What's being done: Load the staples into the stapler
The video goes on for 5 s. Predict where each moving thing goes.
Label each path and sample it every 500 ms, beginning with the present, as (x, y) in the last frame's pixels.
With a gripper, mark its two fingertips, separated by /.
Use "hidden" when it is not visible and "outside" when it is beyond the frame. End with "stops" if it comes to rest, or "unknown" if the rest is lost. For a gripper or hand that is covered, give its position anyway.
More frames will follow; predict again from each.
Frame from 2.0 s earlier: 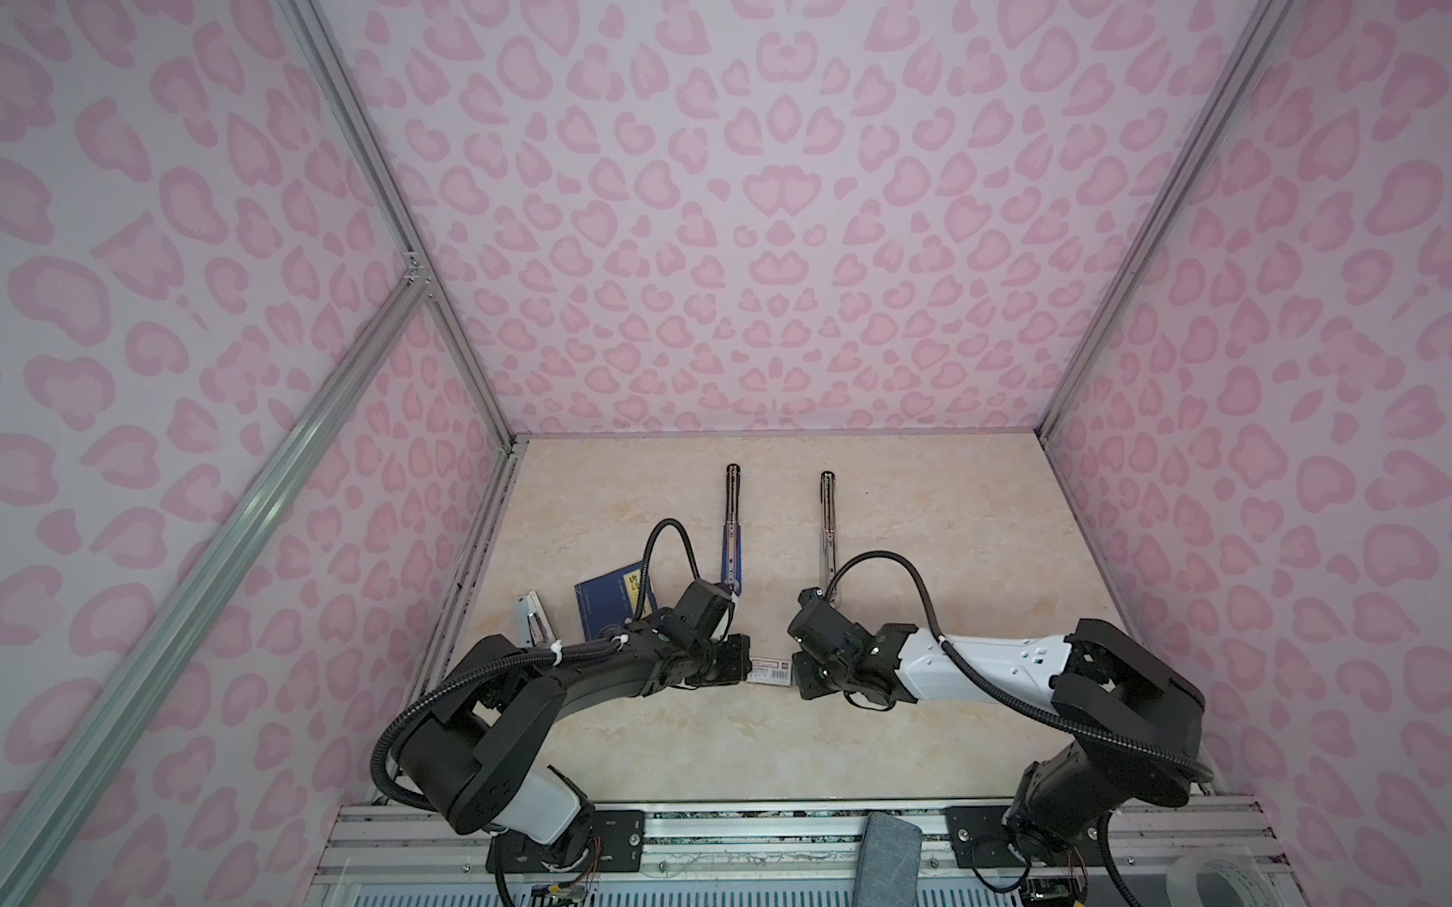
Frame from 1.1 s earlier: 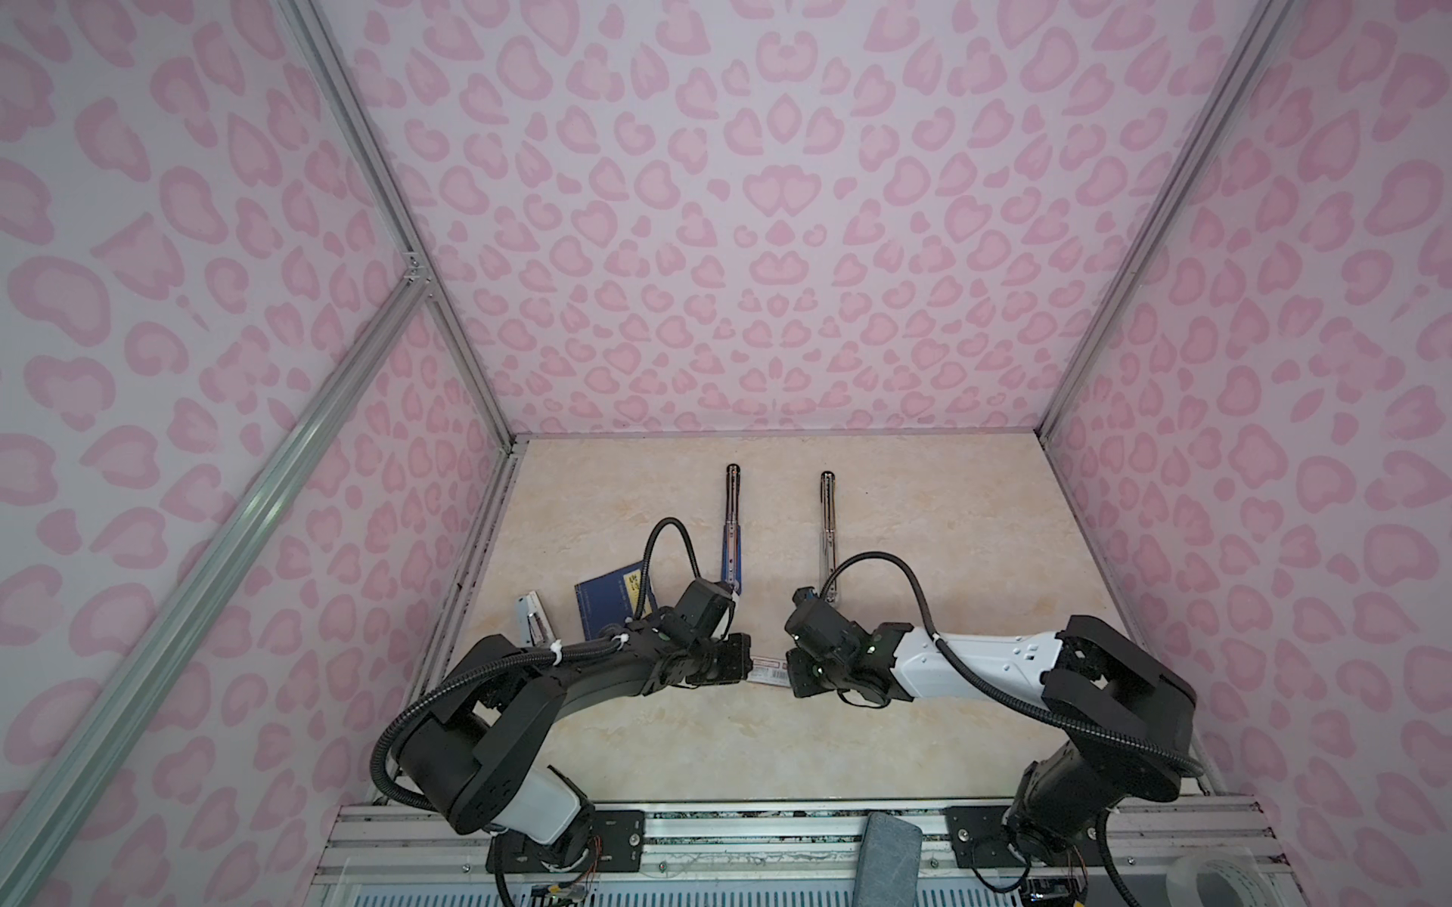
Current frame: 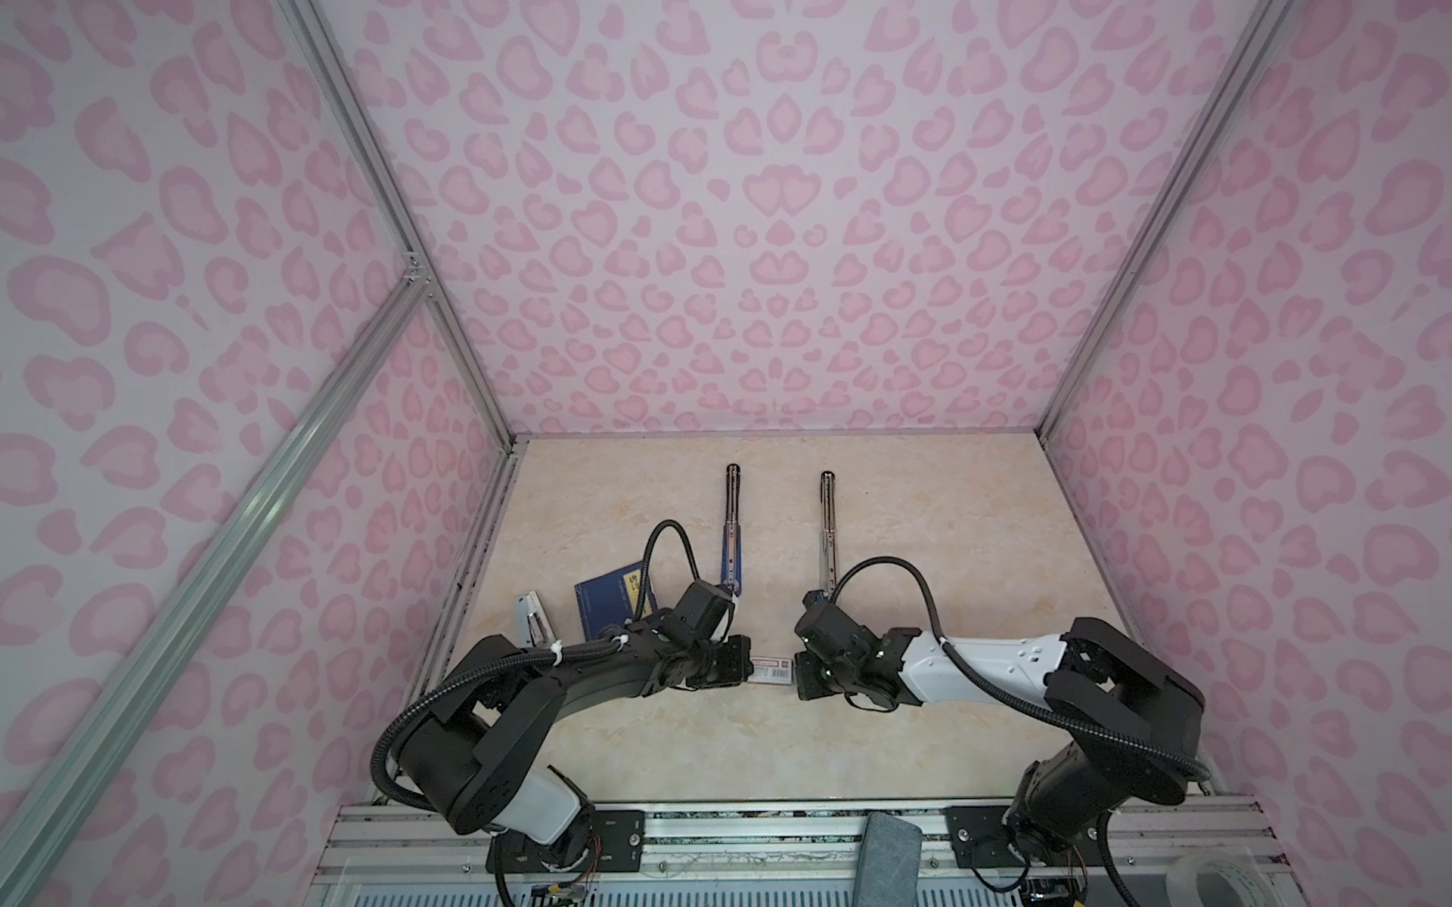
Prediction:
white staple box sleeve: (771, 671) (769, 669) (751, 667) (735, 667) stops
robot's left gripper: (751, 671)/(752, 671) (749, 669)/(750, 669) (732, 667)/(732, 667) (698, 671)/(713, 669) (705, 656)/(726, 653) (761, 652)/(782, 653) (792, 658)/(803, 660) (796, 665)/(806, 666) (801, 666)/(802, 666) (798, 660)/(798, 660) (781, 611)/(781, 611)
robot's right gripper: (804, 671)/(804, 671) (823, 668)/(823, 668) (843, 666)/(843, 666) (814, 661)/(814, 661) (803, 665)/(809, 665) (811, 669)/(817, 669) (829, 662)/(836, 662) (851, 661)/(856, 662) (855, 664)/(860, 665) (857, 666)/(862, 667) (849, 622)/(862, 624)

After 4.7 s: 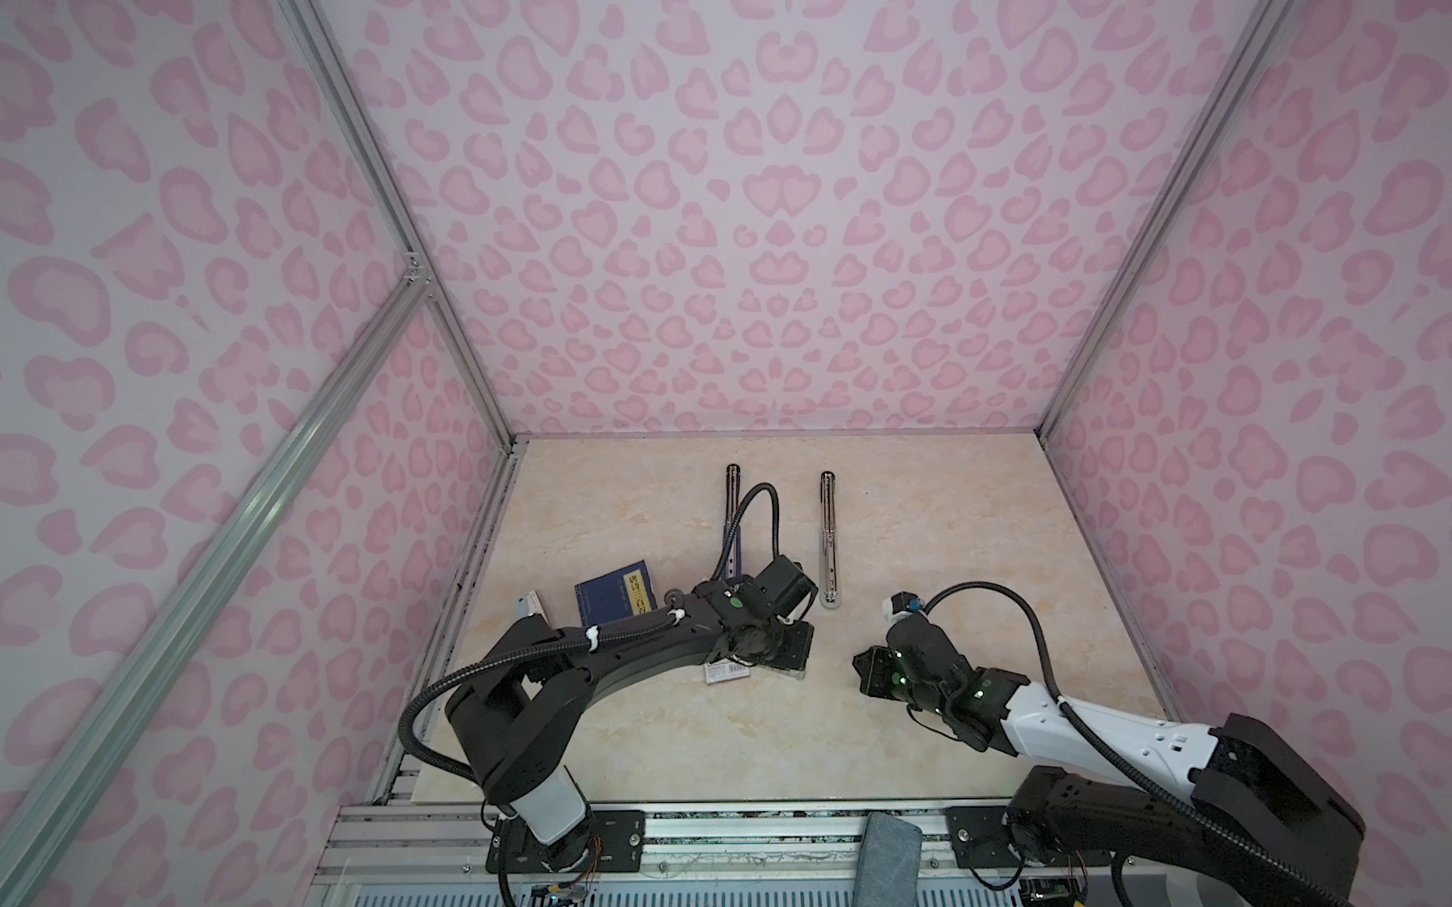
strip of staples: hidden hidden (785, 587) (787, 587) (789, 587) (789, 587) (789, 588) (796, 588) (824, 570) (847, 556) hidden
robot's left gripper: (797, 652)/(798, 652) (774, 590)/(774, 590) (783, 588)/(783, 589) (787, 592)/(787, 592) (789, 593)/(789, 593) (790, 591)/(790, 591) (790, 591)/(790, 591) (786, 585)/(792, 593) (729, 581)/(747, 581) (711, 609)/(739, 606) (731, 610)/(761, 611)
robot's right gripper: (855, 660)/(860, 661) (857, 593)/(870, 595) (829, 551)/(835, 551) (804, 562)/(804, 557) (796, 574)/(794, 567) (793, 578)/(791, 573) (791, 576)/(790, 575) (793, 578)/(793, 576) (827, 549)/(829, 549) (856, 538)/(860, 538) (839, 528)/(843, 529)

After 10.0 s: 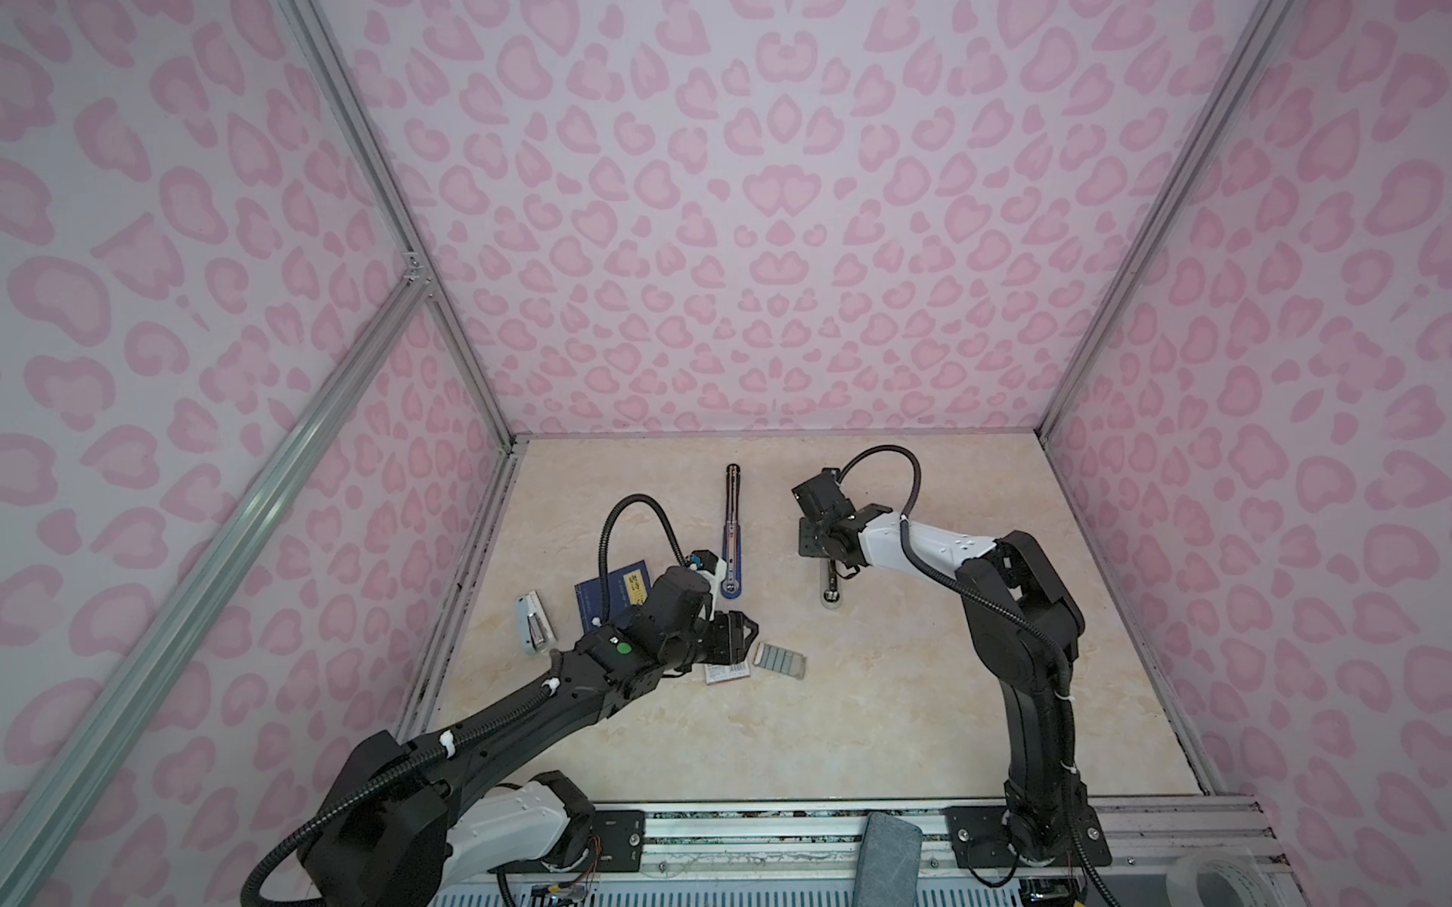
silver stapler: (830, 535) (830, 537) (830, 540) (830, 544) (824, 546) (814, 549) (814, 549) (814, 549) (828, 560) (822, 588) (814, 597)
robot's left gripper: (729, 629)/(757, 630) (730, 629)/(758, 630) (731, 629)/(759, 630) (733, 627)/(760, 628) (731, 626)/(759, 627) (730, 602)/(766, 603) (782, 557)/(816, 563) (805, 547)/(829, 554) (821, 571)/(830, 576) (796, 600)/(816, 615) (830, 565)/(852, 579)
robot's right gripper: (815, 536)/(829, 536) (818, 554)/(831, 555) (820, 575)/(832, 575) (835, 573)/(855, 573) (800, 596)/(818, 595) (791, 593)/(810, 592) (879, 604)/(903, 607) (896, 610)/(917, 614) (897, 616)/(918, 620) (896, 617)/(919, 624) (901, 603)/(924, 613)

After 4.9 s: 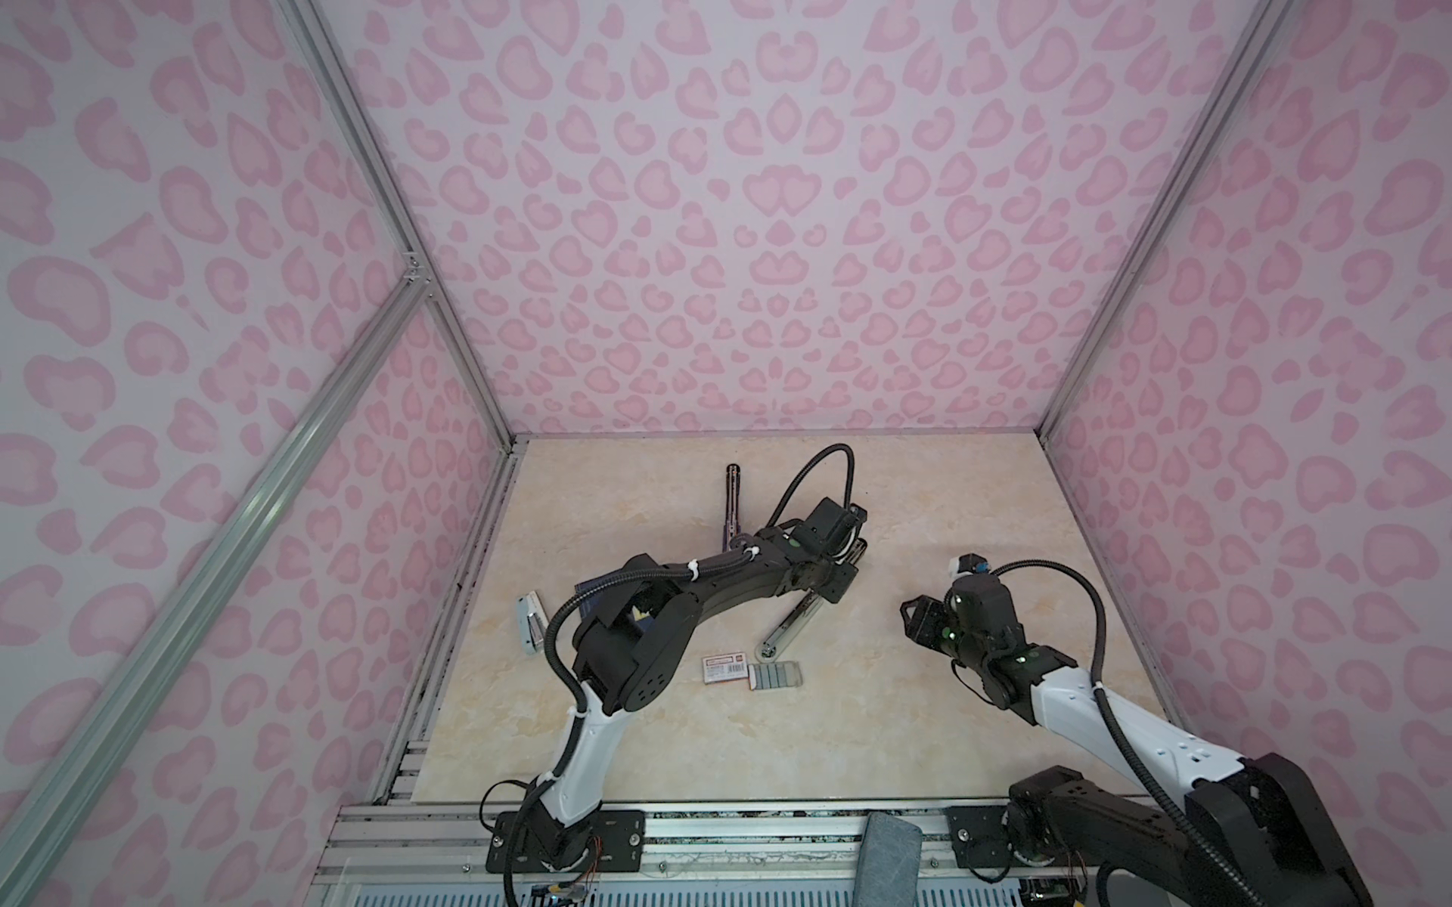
robot's left gripper: (827, 566)/(849, 582) (839, 568)/(848, 574) (845, 575)/(854, 581) (848, 577)/(857, 584) (852, 579)/(861, 585) (850, 579)/(866, 590) (817, 576)/(837, 589) (752, 633)/(775, 646) (751, 649)/(771, 664) (767, 648)/(784, 662) (776, 653)/(784, 660)
robot's right gripper: (903, 607)/(926, 617) (897, 594)/(916, 604) (884, 568)/(896, 582) (878, 549)/(884, 566) (867, 551)/(874, 565) (869, 555)/(872, 563) (882, 562)/(886, 570) stops

